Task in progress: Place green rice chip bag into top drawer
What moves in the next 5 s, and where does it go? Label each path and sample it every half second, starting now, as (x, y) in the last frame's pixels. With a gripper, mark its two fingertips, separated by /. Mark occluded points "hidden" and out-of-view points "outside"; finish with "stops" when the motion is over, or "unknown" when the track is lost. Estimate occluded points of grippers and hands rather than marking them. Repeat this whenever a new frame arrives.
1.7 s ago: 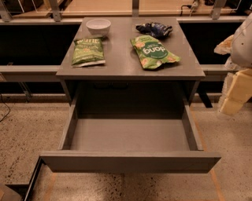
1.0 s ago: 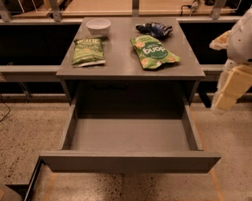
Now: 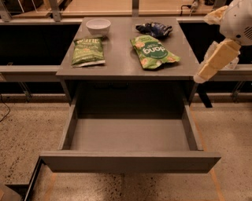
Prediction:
white robot gripper with tan fingers: (197, 80)/(205, 19) (180, 69)/(194, 16) (167, 64)/(183, 17) (160, 63)/(177, 19) (160, 64)/(177, 20) (156, 68)/(171, 33) (153, 70)/(168, 40) (150, 70)/(165, 42) (143, 65)/(160, 42) (140, 63)/(157, 43) (139, 65)/(155, 46)

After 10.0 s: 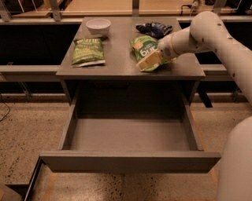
green Dang rice chip bag: (151, 54) (150, 54) (148, 54) (150, 54) (157, 55) (167, 61) (169, 67) (164, 72) (161, 91) (160, 113) (161, 130)
white robot gripper with tan fingers: (138, 67)/(155, 43) (139, 66)/(153, 46) (139, 64)/(152, 48) (143, 62)/(153, 51) (152, 61)/(159, 52) (164, 66)/(169, 57) (167, 72)/(172, 61) (163, 77)/(167, 66) (161, 97)/(164, 86) (160, 118)/(163, 107) (160, 135)/(163, 124)

